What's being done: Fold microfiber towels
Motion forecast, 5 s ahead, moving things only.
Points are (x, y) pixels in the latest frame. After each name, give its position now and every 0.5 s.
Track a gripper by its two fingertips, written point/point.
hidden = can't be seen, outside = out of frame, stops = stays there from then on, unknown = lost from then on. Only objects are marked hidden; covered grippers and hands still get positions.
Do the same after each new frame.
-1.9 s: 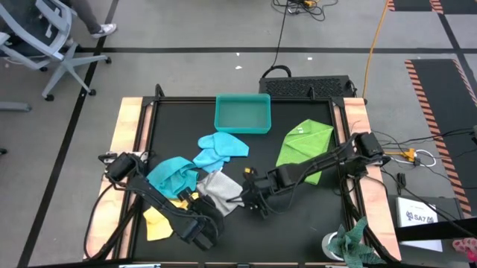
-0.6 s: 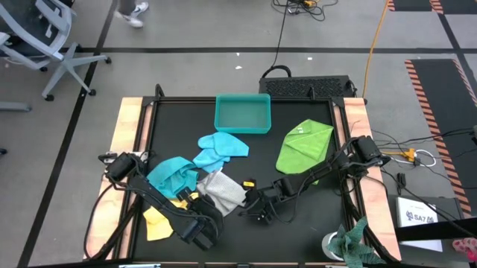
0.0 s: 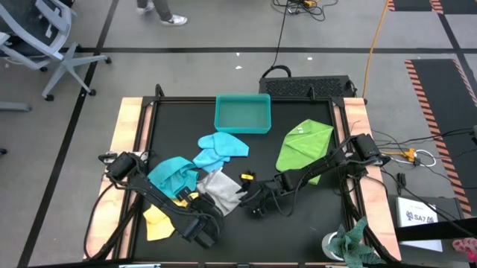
grey microfiber towel: (221, 194) (219, 194) (216, 195) (212, 196) stops
robot's left gripper: (201, 200)/(201, 200) (201, 200)/(201, 200) (201, 200)/(201, 200) (201, 200)/(201, 200) (193, 193)/(193, 193) (193, 192)/(193, 192) (200, 188)/(200, 188) (206, 197)/(206, 197) (203, 197)/(203, 197) stops
robot's right gripper: (239, 198)/(236, 193) (239, 200)/(237, 197) (228, 204)/(228, 204) (221, 211)/(221, 211) (215, 216)/(215, 216) (212, 214)/(209, 207) (224, 207)/(221, 199) (233, 204)/(231, 197) (229, 218)/(226, 212) (229, 204)/(229, 200) (221, 197)/(222, 194)

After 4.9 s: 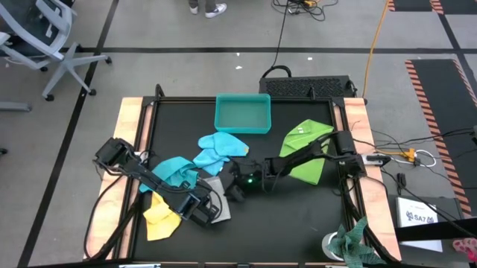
grey microfiber towel: (212, 199) (212, 199) (212, 199) (214, 199) (220, 199) (222, 197) (223, 195) (224, 194) (224, 194) (226, 191) (227, 190)
robot's left gripper: (202, 198)/(202, 198) (202, 198)/(202, 198) (202, 198)/(202, 198) (202, 198)/(202, 198) (214, 196)/(214, 196) (217, 191)/(217, 191) (217, 192)/(217, 192) (218, 192)/(218, 192) (218, 192)/(218, 192) (212, 188)/(212, 188) (208, 183)/(208, 183)
robot's right gripper: (224, 195)/(225, 192) (221, 199)/(222, 196) (235, 195)/(237, 191) (234, 192)/(236, 189) (229, 191)/(232, 188) (233, 196)/(234, 193) (228, 192)/(229, 189) (225, 187)/(227, 185) (225, 186)/(225, 186) (232, 182)/(232, 182) (234, 181)/(234, 181)

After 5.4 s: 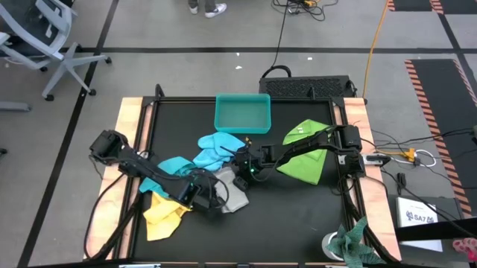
grey microfiber towel: (229, 190) (229, 191) (229, 191) (230, 192) (231, 192) (230, 191) (236, 172) (244, 141) (247, 119) (248, 113) (249, 109)
robot's left gripper: (215, 188)/(215, 188) (215, 194)/(216, 196) (214, 194)/(214, 195) (218, 186)/(215, 194) (220, 187)/(218, 192) (221, 186)/(221, 187) (233, 168)/(233, 168) (241, 134)/(241, 134) (244, 99)/(244, 100) (244, 97)/(245, 97) (242, 104)/(242, 104)
robot's right gripper: (234, 181)/(234, 181) (233, 183)/(233, 182) (234, 184)/(234, 183) (234, 184)/(234, 184) (234, 185)/(234, 185) (233, 184)/(233, 184) (236, 167)/(236, 167) (245, 132)/(245, 132) (254, 97)/(254, 97) (249, 102)/(249, 102) (251, 103)/(251, 103)

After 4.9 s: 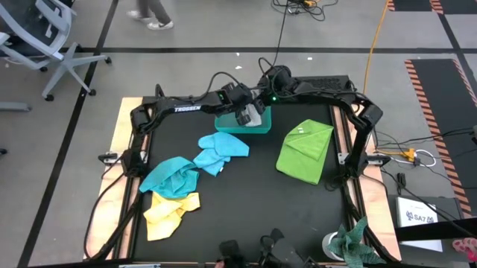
robot's left gripper: (243, 103)/(243, 104) (240, 106)/(240, 107) (233, 107)/(237, 113) (224, 100)/(230, 105) (225, 101)/(232, 105) (218, 92)/(224, 96) (224, 90)/(230, 94) (228, 100)/(233, 104) (231, 98)/(237, 101) stops

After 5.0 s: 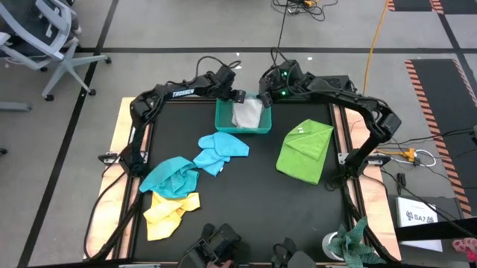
teal plastic bin: (243, 113) (244, 113) (245, 113) (246, 113) (247, 113) (247, 113) (246, 113) (247, 113) (251, 113) stops
robot's left gripper: (233, 98)/(239, 99) (233, 97)/(239, 98) (235, 98)/(241, 99) (240, 98)/(241, 98) (239, 100)/(239, 100) (239, 99)/(241, 100) (235, 97)/(240, 98) (237, 98)/(242, 99) (243, 96)/(244, 96) (244, 101)/(245, 101) (232, 91)/(233, 92)
robot's right gripper: (257, 97)/(257, 97) (258, 101)/(258, 101) (258, 101)/(258, 101) (258, 102)/(258, 102) (258, 102)/(258, 102) (258, 102)/(258, 102) (258, 101)/(258, 101) (258, 101)/(258, 101) (258, 102)/(258, 102) (259, 104)/(259, 104) (266, 112)/(266, 112)

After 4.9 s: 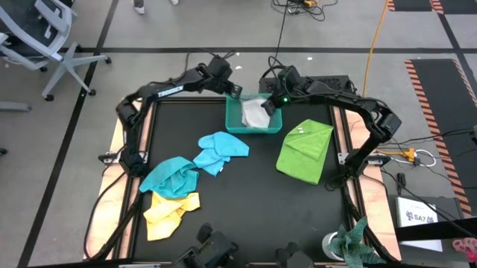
green microfiber towel: (305, 151) (305, 151) (305, 151) (305, 151) (305, 151) (305, 151) (304, 151) (294, 145) (281, 137) (279, 132) (283, 135)
robot's left gripper: (234, 90)/(235, 90) (233, 104)/(234, 105) (242, 108)/(242, 108) (245, 105)/(245, 105) (245, 105)/(246, 106) (245, 105)/(245, 105) (245, 105)/(245, 106) (245, 105)/(245, 106) (245, 106)/(246, 107) (253, 114)/(254, 115) (264, 127)/(265, 128)
robot's right gripper: (261, 107)/(261, 107) (291, 123)/(291, 123) (304, 138)/(304, 138) (301, 144)/(301, 144) (293, 137)/(294, 134) (290, 136)/(293, 131) (290, 139)/(293, 134) (289, 133)/(289, 132) (282, 130)/(282, 129) (288, 117)/(288, 117) (287, 118)/(287, 118)

